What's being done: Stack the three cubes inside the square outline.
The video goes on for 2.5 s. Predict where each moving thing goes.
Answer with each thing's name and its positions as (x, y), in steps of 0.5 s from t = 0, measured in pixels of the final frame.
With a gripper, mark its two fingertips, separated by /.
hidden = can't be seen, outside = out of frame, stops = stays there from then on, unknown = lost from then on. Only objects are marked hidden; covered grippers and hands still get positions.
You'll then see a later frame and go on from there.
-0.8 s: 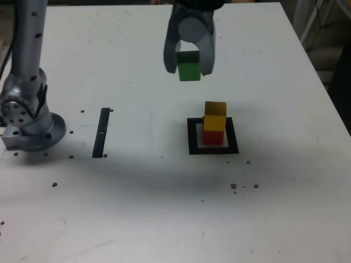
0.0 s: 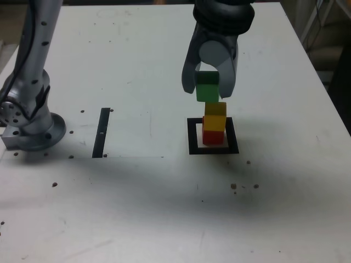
green cube: (207, 87) (212, 94) (215, 98) stops
gripper: (212, 93)/(199, 89) (217, 101)/(204, 97) (250, 112)/(201, 96) (249, 108)/(199, 93) (230, 87)/(176, 74) (188, 92)/(136, 81)

